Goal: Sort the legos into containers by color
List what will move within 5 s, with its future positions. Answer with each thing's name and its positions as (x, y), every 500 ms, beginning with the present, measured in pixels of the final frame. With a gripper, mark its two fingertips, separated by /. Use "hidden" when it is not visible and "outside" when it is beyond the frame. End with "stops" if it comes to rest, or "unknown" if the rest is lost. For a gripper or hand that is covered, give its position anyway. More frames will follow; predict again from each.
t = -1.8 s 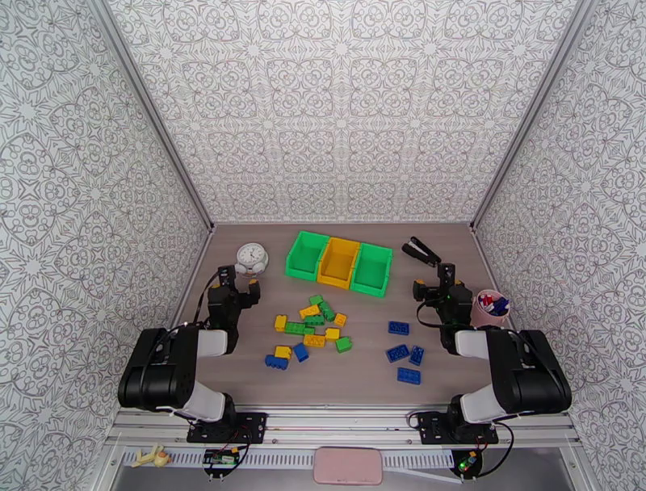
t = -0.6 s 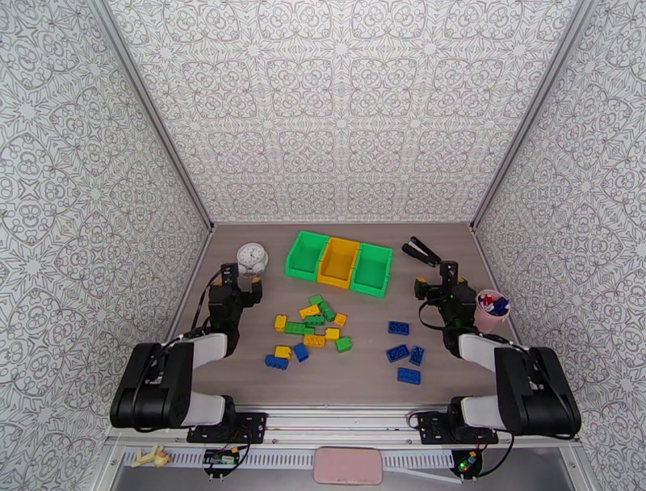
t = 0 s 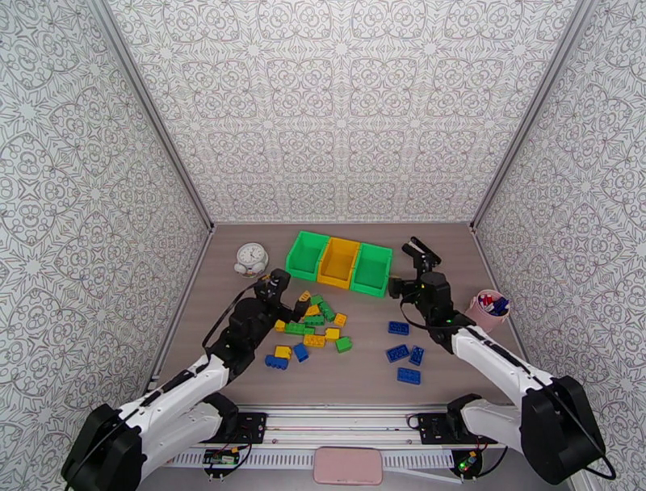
green bin: (371, 270) (371, 269) (370, 269) (368, 263) (371, 256) stops
left gripper: (266, 277)/(307, 293) (291, 292)/(321, 309) (316, 308)/(336, 325) (316, 309)/(336, 326) (319, 314)/(338, 332) (316, 323)/(336, 344) (320, 329)/(338, 352) (323, 335)/(340, 360) (325, 337)/(340, 362) (321, 325)/(340, 346) (319, 317)/(339, 338)
right gripper: (395, 278)/(430, 277) (383, 282)/(407, 283) (371, 287)/(384, 290) (370, 280)/(383, 283) (378, 271)/(390, 274) (389, 277)/(413, 277) (387, 299)/(412, 298) (385, 321)/(410, 319) (388, 328)/(408, 327) (375, 287)/(394, 286) (368, 262)/(386, 261)

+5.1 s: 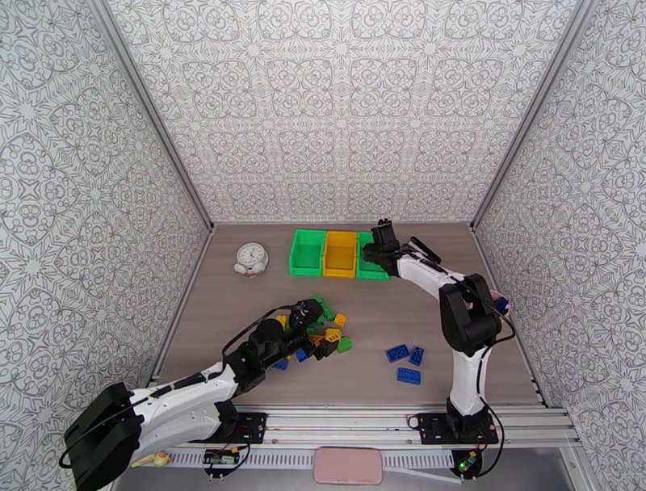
small yellow lego brick: (281, 322) hidden hidden (281, 322) hidden hidden hidden hidden hidden (307, 258) (307, 258)
left gripper: (319, 316)/(339, 336) (299, 299)/(329, 315) (282, 312)/(306, 320) (276, 313)/(295, 315) (284, 293)/(301, 295) (293, 274)/(307, 276) (296, 261)/(311, 263) (292, 256)/(313, 258) (288, 252)/(314, 254) (263, 268)/(295, 273) (254, 280)/(285, 286)
right gripper: (366, 258)/(385, 257) (364, 260)/(392, 257) (352, 286)/(376, 273) (345, 301)/(368, 282) (347, 299)/(372, 281) (349, 296)/(375, 280) (352, 297)/(378, 280) (356, 300)/(380, 284) (359, 304)/(382, 287) (343, 313)/(355, 291) (326, 317)/(333, 298)

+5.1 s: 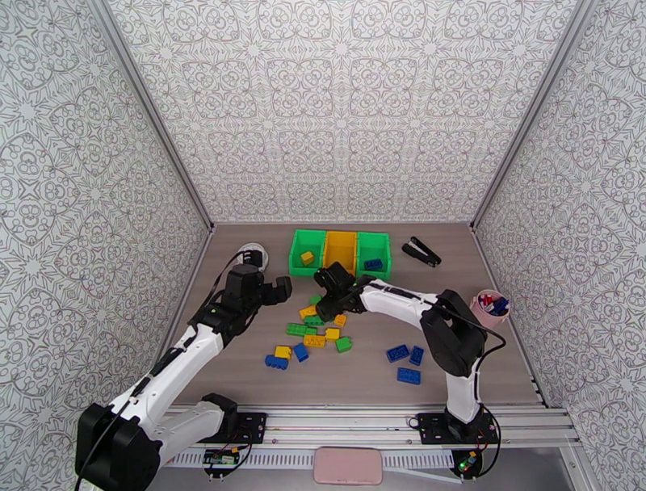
long green lego brick: hidden (326, 311) hidden hidden hidden hidden (343, 253) stops
left gripper: (252, 283)/(284, 288) (252, 283)/(284, 288) (255, 286)/(286, 291) (269, 292)/(300, 297) (273, 293)/(304, 298) (279, 295)/(310, 303) (305, 307)/(326, 324) (319, 328)/(332, 352) (322, 333)/(335, 359) (322, 331)/(337, 357) (318, 320)/(336, 344)
right gripper: (323, 317)/(329, 300) (322, 313)/(331, 306) (324, 304)/(333, 297) (337, 267)/(346, 261) (338, 254)/(349, 249) (342, 254)/(364, 247) (367, 288)/(395, 280) (377, 339)/(398, 325) (384, 354)/(401, 340) (388, 351)/(404, 340) (381, 310)/(397, 300)

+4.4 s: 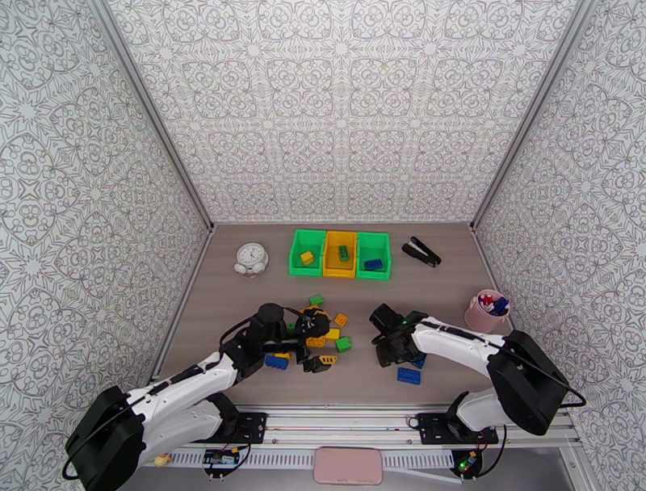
left gripper: (323, 333)/(337, 360) (319, 322)/(336, 346) (315, 312)/(335, 333) (311, 306)/(333, 326) (309, 305)/(331, 326) (307, 302)/(329, 318) (306, 296)/(327, 306) (306, 295)/(327, 301) stops
right gripper: (390, 359)/(406, 348) (382, 318)/(398, 308) (374, 277)/(391, 268) (366, 256)/(383, 249) (368, 253)/(393, 248) (366, 262)/(394, 255) (363, 280)/(389, 267) (360, 292)/(386, 274) (359, 294)/(384, 276) stops

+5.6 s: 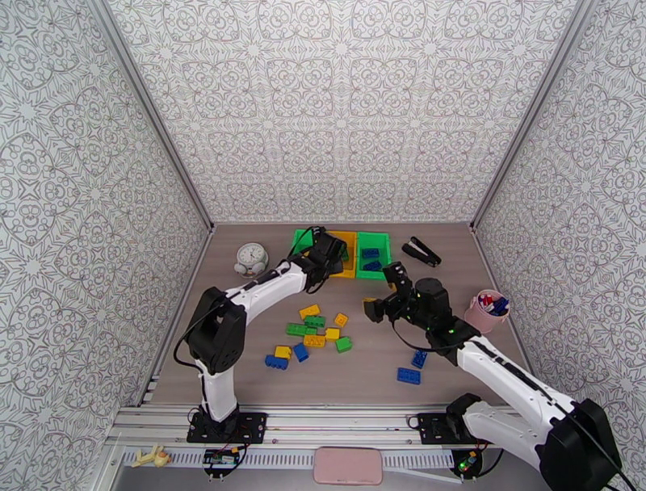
blue lego brick: (419, 359) (419, 359) (419, 359) (419, 359) (419, 359) (419, 359) (418, 357) (416, 355) hidden hidden (368, 260)
left gripper: (324, 268)/(336, 272) (337, 256)/(349, 259) (335, 257)/(352, 260) (326, 249)/(349, 252) (307, 263)/(336, 271) (329, 301)/(350, 320) (337, 314)/(355, 337) (342, 322)/(357, 348) (337, 308)/(357, 329) (331, 301)/(354, 321) (320, 293)/(347, 312)
right gripper: (364, 300)/(392, 284) (368, 297)/(400, 284) (373, 297)/(406, 285) (379, 295)/(412, 286) (392, 306)/(426, 301) (404, 333)/(436, 329) (408, 344)/(432, 343) (410, 352)/(424, 355) (398, 301)/(411, 302) (375, 266)/(388, 266) (365, 250)/(384, 249)

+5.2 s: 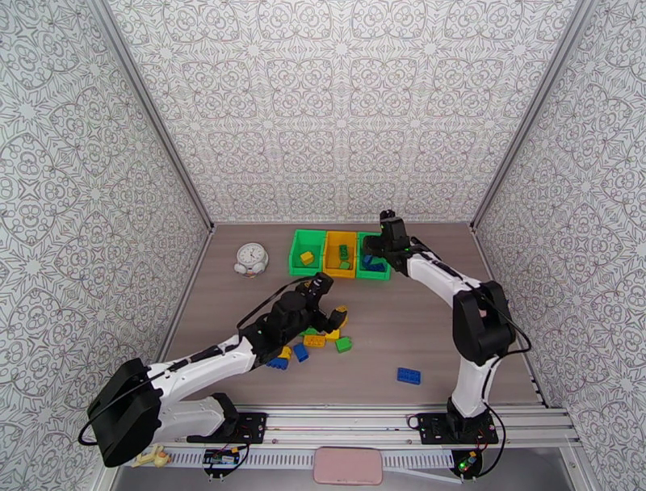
left gripper: (314, 289)/(344, 308) (297, 299)/(325, 307) (301, 302)/(322, 308) (303, 305)/(319, 311) (305, 308)/(316, 315) (305, 304)/(314, 311) (307, 277)/(316, 283) (309, 253)/(319, 259) (296, 249)/(312, 255) (272, 256)/(296, 263) (262, 264)/(288, 271)
right gripper: (364, 250)/(388, 248) (364, 263)/(394, 253) (360, 281)/(388, 266) (363, 282)/(390, 268) (365, 284)/(393, 270) (365, 284)/(393, 271) (355, 293)/(380, 277) (347, 300)/(369, 282) (340, 305)/(358, 286) (331, 317)/(342, 296) (328, 324)/(334, 304)

